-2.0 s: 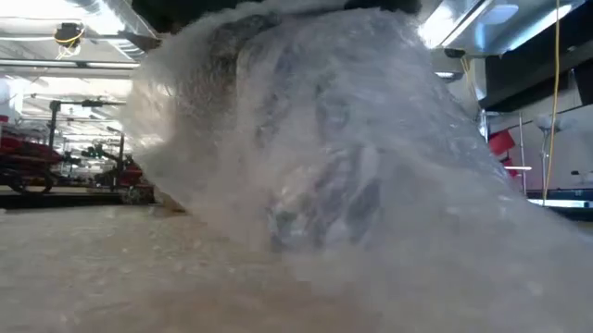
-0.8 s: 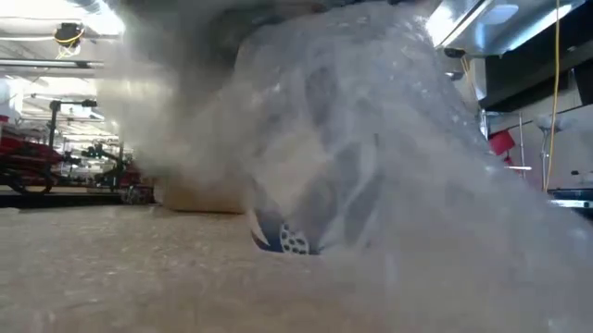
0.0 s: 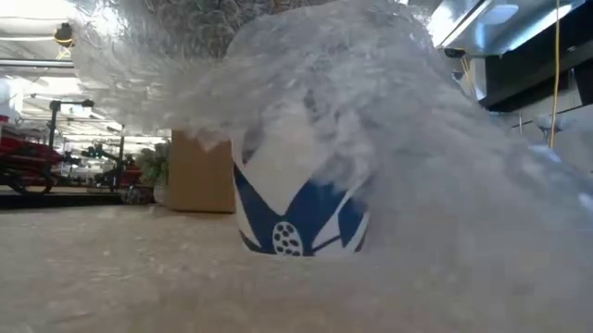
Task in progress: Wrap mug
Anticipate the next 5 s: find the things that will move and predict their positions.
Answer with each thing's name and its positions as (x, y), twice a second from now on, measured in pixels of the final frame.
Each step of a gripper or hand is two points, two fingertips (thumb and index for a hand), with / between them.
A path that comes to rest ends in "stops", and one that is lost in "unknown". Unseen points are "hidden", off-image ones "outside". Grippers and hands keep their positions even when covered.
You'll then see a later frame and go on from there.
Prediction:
blue and white patterned mug: (302, 139) (302, 139) (302, 139) (302, 139) (302, 139) (297, 139) (290, 140) (284, 141) (287, 141) (289, 141) (293, 139)
clear bubble wrap sheet: (302, 176) (302, 176) (302, 176) (301, 174) (299, 173) (285, 172) (267, 172) (250, 171) (249, 171) (248, 171) (253, 171)
left gripper: outside (69, 103)/(72, 31) (17, 53)/(0, 60) outside (0, 116)/(0, 106) outside outside outside outside outside outside
right gripper: outside (521, 61)/(565, 48) (539, 141)/(491, 44) (521, 159)/(489, 109) (495, 157)/(483, 135) (462, 156)/(455, 140) (428, 154)/(421, 139) (394, 153)/(387, 139) (377, 95)/(370, 83) (364, 51)/(356, 42) (375, 64)/(367, 53)

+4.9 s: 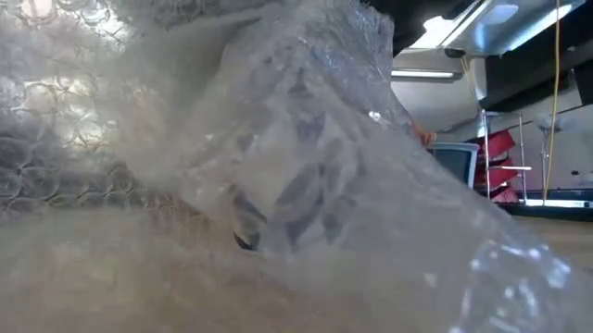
blue and white patterned mug: (289, 141) (308, 134) (292, 137) (284, 133) (295, 138) (295, 137) (287, 135) (290, 137) stops
clear bubble wrap sheet: (248, 171) (273, 169) (274, 171) (285, 167) stops
right gripper: (365, 65)/(358, 54) (415, 60)/(406, 50) (376, 39)/(367, 30) outside (393, 46)/(383, 37) (395, 46)/(386, 36) (380, 43)/(371, 33) (379, 45)/(370, 36) stops

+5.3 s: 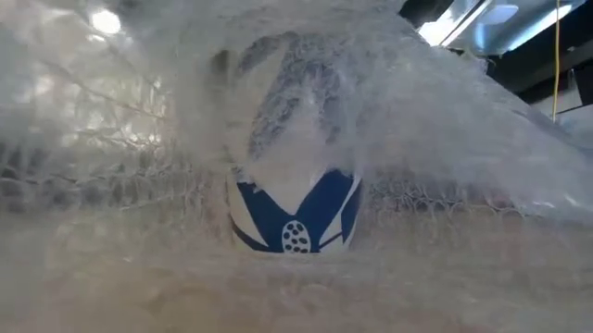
blue and white patterned mug: (293, 140) (293, 140) (295, 141) (295, 141) (300, 141) (308, 141) (315, 141) (321, 141) (279, 141) (267, 142) (266, 138)
clear bubble wrap sheet: (282, 169) (280, 169) (275, 171) (272, 172) (276, 171) (282, 169) (297, 159) (324, 137) (387, 136) (369, 137) (360, 127)
left gripper: outside outside outside outside outside outside outside (301, 116)/(301, 106) (216, 116)/(205, 113) (198, 57)/(185, 61) (223, 57)/(219, 51)
right gripper: (376, 48)/(367, 39) (360, 35)/(351, 27) (360, 31)/(350, 23) (355, 30)/(346, 22) (361, 28)/(352, 21) (380, 29)/(371, 22) (396, 52)/(385, 42) (408, 106)/(395, 91) (482, 103)/(465, 84) (534, 88)/(521, 69) (517, 63)/(506, 45)

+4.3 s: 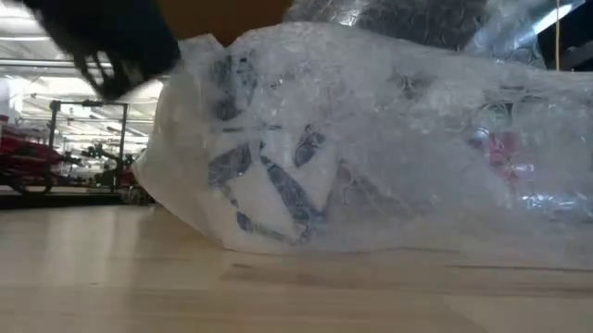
blue and white patterned mug: (267, 142) (267, 142) (265, 132) (266, 126) (274, 137) (276, 139) (279, 138) (291, 136) (287, 136) (283, 137) (278, 133)
clear bubble wrap sheet: (371, 139) (367, 134) (348, 116) (327, 104) (292, 113) (285, 115) (286, 115) (296, 116) (295, 115) (293, 115) (273, 120)
left gripper: (178, 61)/(161, 72) (228, 50)/(221, 44) (215, 67)/(216, 60) (205, 82)/(214, 72) (212, 83)/(221, 74) (213, 83)/(222, 74) (216, 81)/(225, 72) (228, 72)/(237, 63) (230, 67)/(239, 57) (231, 61)/(241, 52) (213, 65)/(224, 56)
right gripper: (524, 97)/(510, 79) (549, 74)/(537, 54) (470, 46)/(458, 32) (404, 25)/(391, 16) (384, 37)/(372, 27) (382, 39)/(371, 30) (378, 41)/(367, 31) outside outside (357, 19)/(347, 11) (350, 51)/(339, 39)
human hand: outside outside outside outside (408, 151)/(416, 156) (402, 152)/(410, 157) (391, 150)/(399, 155) (393, 143)/(400, 148) (399, 143)/(407, 148) (405, 143)/(413, 148) (422, 144)/(430, 150)

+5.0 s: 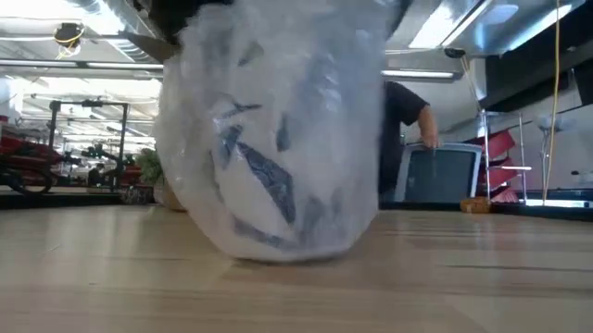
blue and white patterned mug: (278, 133) (259, 125) (256, 125) (241, 133) (232, 139) (231, 138) (228, 135) (225, 134) (221, 137) stops
clear bubble wrap sheet: (273, 120) (256, 117) (253, 117) (237, 123) (227, 128) (226, 127) (221, 124) (216, 124) (211, 126) stops
gray mesh office chair: (437, 187) (448, 190) (459, 190) (461, 189) (459, 188) (454, 187) (448, 187) stops
left gripper: (213, 65)/(224, 56) (187, 74)/(198, 65) (182, 74)/(193, 65) (174, 77)/(185, 68) (170, 79)/(182, 69) (168, 75)/(179, 66) (160, 66)/(173, 56) (154, 52)/(167, 43) (148, 31)/(163, 23) (142, 24)/(159, 15) (135, 78)/(161, 59)
right gripper: (350, 51)/(339, 39) (315, 22)/(306, 13) (380, 81)/(389, 17) (321, 169)/(329, 152) (310, 133)/(310, 113) (308, 24)/(298, 14) (289, 51)/(279, 37) (277, 68)/(266, 52) (275, 72)/(264, 56) stops
human hand: (422, 144)/(430, 150) (432, 153)/(439, 160) (453, 151)/(461, 156) (460, 147)/(468, 152) (460, 145)/(468, 149) (448, 143)/(457, 148) (435, 143)/(444, 148) (426, 145)/(435, 150) stops

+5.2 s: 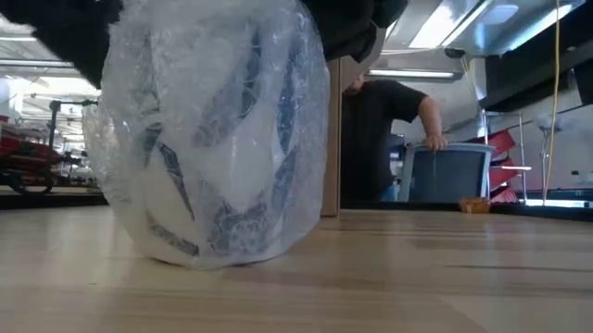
blue and white patterned mug: (220, 138) (262, 138) (296, 139) (298, 132) (294, 137) (293, 139) (294, 141) (290, 142) (282, 142) stops
clear bubble wrap sheet: (211, 127) (268, 122) (313, 118) (309, 116) (309, 119) (301, 124) (292, 131) (285, 134) (277, 133) stops
gray mesh office chair: (444, 187) (449, 187) (454, 187) (455, 187) (468, 187) (495, 186) (518, 185) (515, 185) (502, 185) (490, 185) (479, 185)
left gripper: (132, 109)/(161, 85) (176, 104)/(198, 82) (211, 100)/(228, 79) (221, 113)/(237, 91) (215, 119)/(232, 99) (214, 122)/(231, 102) (217, 120)/(234, 101) (214, 118)/(232, 98) (206, 113)/(225, 93) (195, 94)/(215, 77) (185, 76)/(206, 61)
right gripper: (274, 74)/(263, 57) outside outside outside outside (324, 14)/(313, 7) (309, 31)/(298, 21) (302, 36)/(291, 25) (308, 26)/(296, 17) (308, 19)/(296, 10) (308, 11)/(296, 4)
human hand: (425, 145)/(434, 152) (439, 143)/(448, 149) (450, 141)/(461, 146) (451, 141)/(461, 146) (469, 140)/(480, 145) (503, 142)/(514, 145) (535, 142)/(547, 142) (534, 142)/(545, 141) (516, 143)/(528, 143) (504, 144)/(515, 144) (491, 145)/(503, 145)

